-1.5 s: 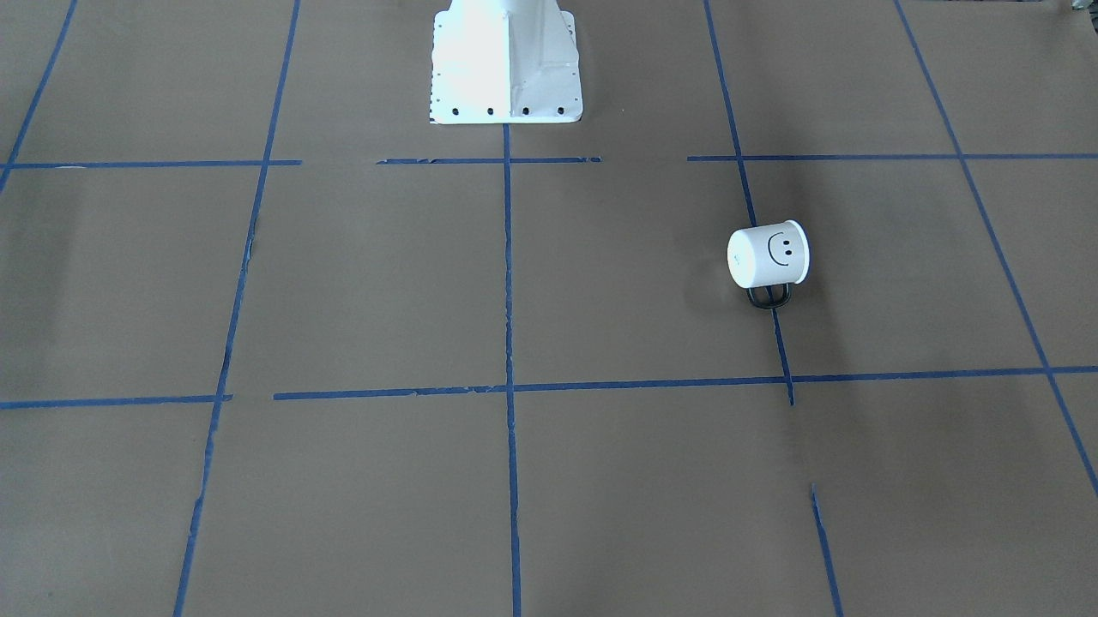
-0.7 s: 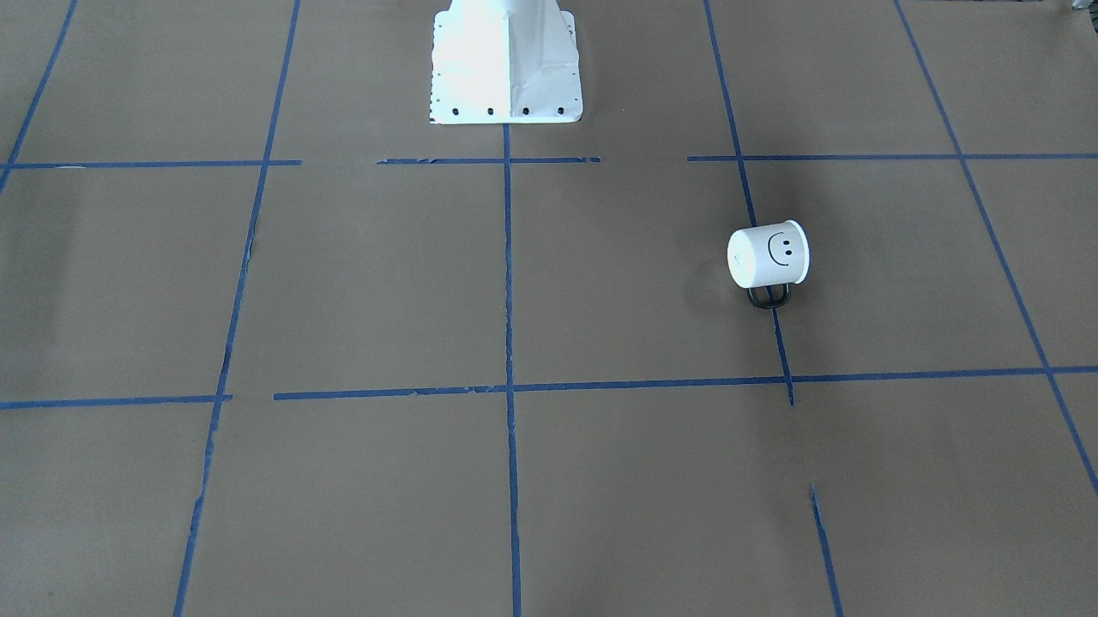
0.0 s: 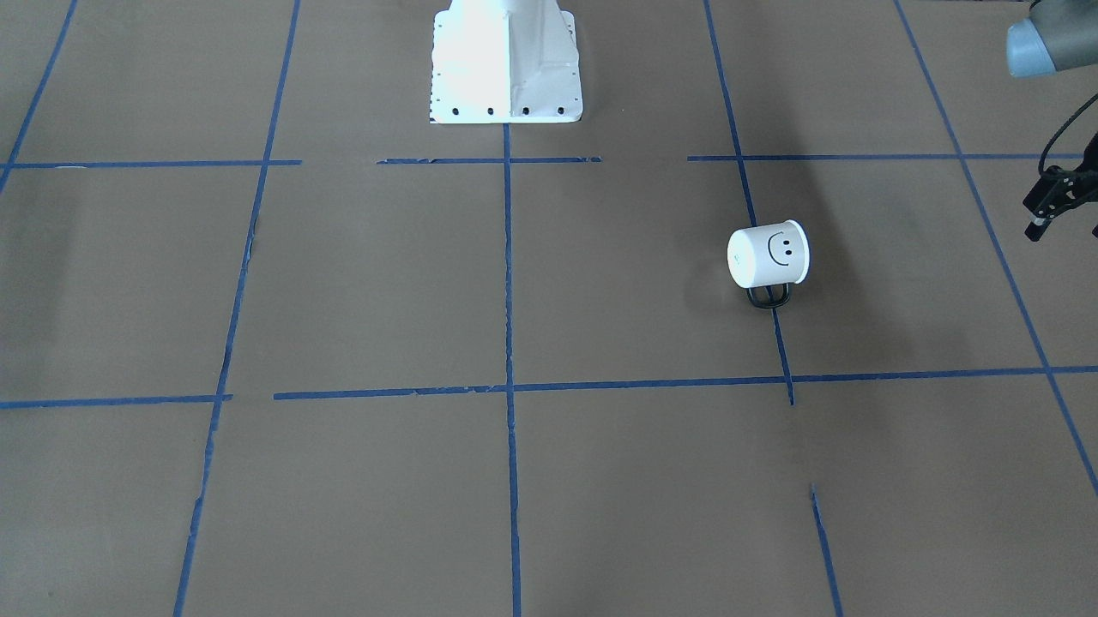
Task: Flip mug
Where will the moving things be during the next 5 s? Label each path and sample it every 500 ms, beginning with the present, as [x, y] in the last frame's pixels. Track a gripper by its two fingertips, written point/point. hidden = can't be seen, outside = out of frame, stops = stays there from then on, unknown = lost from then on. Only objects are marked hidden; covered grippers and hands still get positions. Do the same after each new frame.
white smiley mug with black handle: [769, 259] [769, 259] [769, 259] [769, 259] [766, 260] [760, 261] [748, 255] [697, 254] [646, 252] [599, 257] [554, 265]
robot's left gripper: [1096, 239]/[1033, 239] [1016, 249]/[970, 253] [901, 231]/[869, 211] [837, 245]/[812, 219] [798, 264]/[774, 238] [763, 253]/[750, 239] [731, 237]/[728, 234] [693, 234]/[691, 233] [632, 236]/[629, 236] [557, 244]/[553, 245] [505, 271]/[502, 273]

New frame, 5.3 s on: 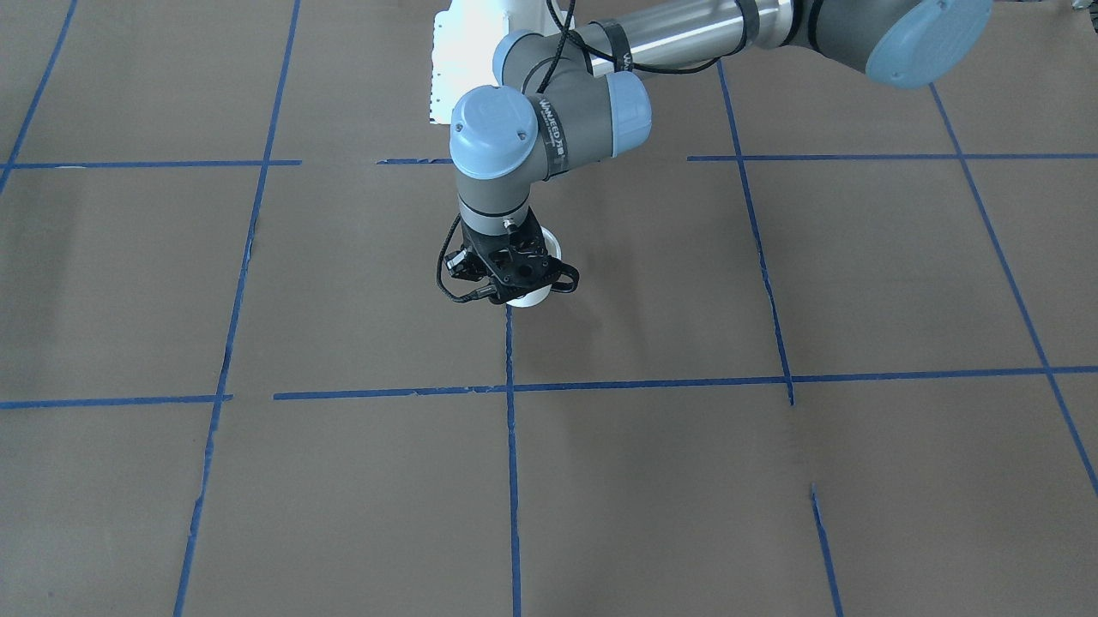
robot's left gripper: [498, 281]/[495, 282] [502, 282]/[485, 288] [548, 251]/[487, 270] [758, 247]/[685, 248] outside/[1029, 238] outside outside outside outside stops

